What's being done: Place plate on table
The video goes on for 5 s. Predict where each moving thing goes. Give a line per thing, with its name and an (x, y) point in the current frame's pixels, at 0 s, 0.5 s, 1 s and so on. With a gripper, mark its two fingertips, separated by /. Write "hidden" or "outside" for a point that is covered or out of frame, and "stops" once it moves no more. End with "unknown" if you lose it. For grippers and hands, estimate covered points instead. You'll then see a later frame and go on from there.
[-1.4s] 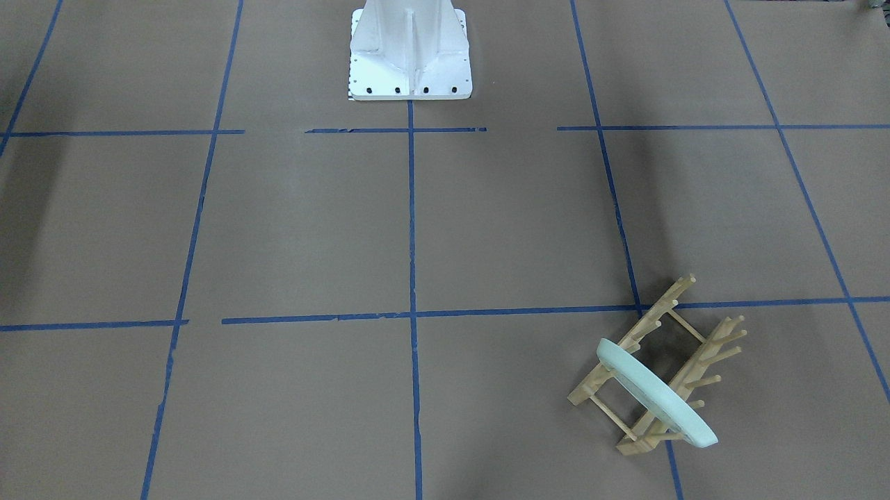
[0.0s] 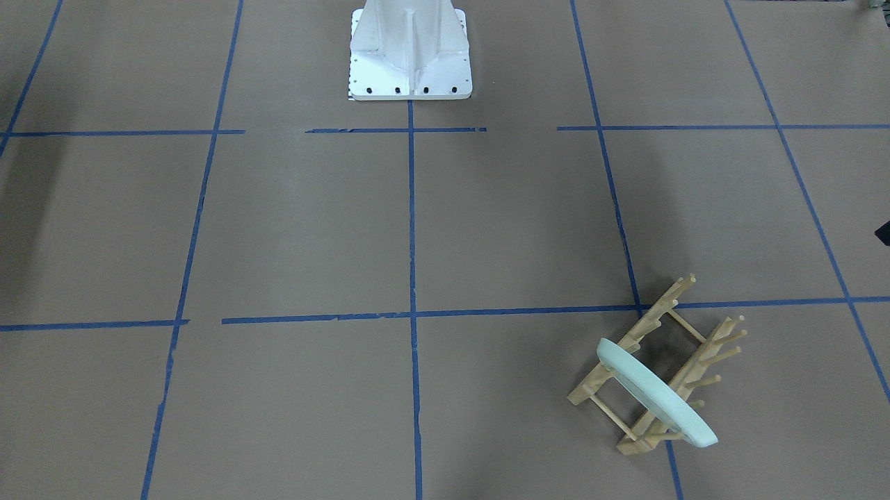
pale green plate: (656, 393) (656, 393) (656, 393) (656, 393) (656, 393) (657, 392) (657, 391) (661, 388) (694, 369) (727, 351) (676, 300)
wooden dish rack: (659, 367) (659, 367) (659, 367) (659, 367) (659, 367) (659, 367) (659, 367) (659, 366) (653, 360) (647, 353) (647, 353)
robot's left gripper: outside/(887, 239) (842, 275)/(811, 273) (719, 327)/(701, 342) (670, 355)/(654, 375) (659, 370)/(646, 385) (652, 378)/(645, 385) (647, 384)/(641, 391) (644, 387)/(643, 388) (686, 385)/(685, 386) (727, 350)/(726, 350) (698, 254)/(697, 254)

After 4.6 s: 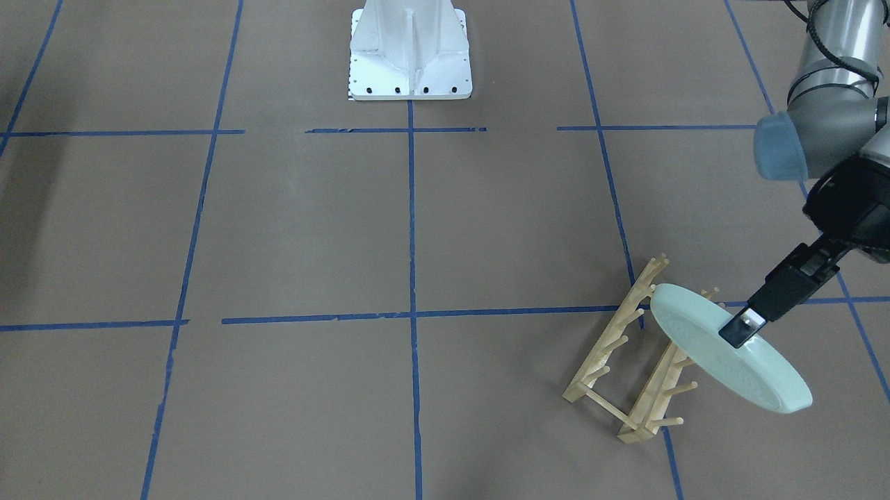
pale green plate: (730, 349) (670, 295) (609, 241) (568, 219) (546, 226) (532, 237) (528, 244) stops
robot's left gripper: (726, 341)/(726, 342) (692, 245)/(690, 245) (570, 200)/(568, 200) (507, 202)/(505, 202) (500, 212)/(498, 212) (495, 210)/(471, 207) (507, 203)/(455, 196) (612, 218)/(547, 209) (811, 219)/(745, 211) outside outside

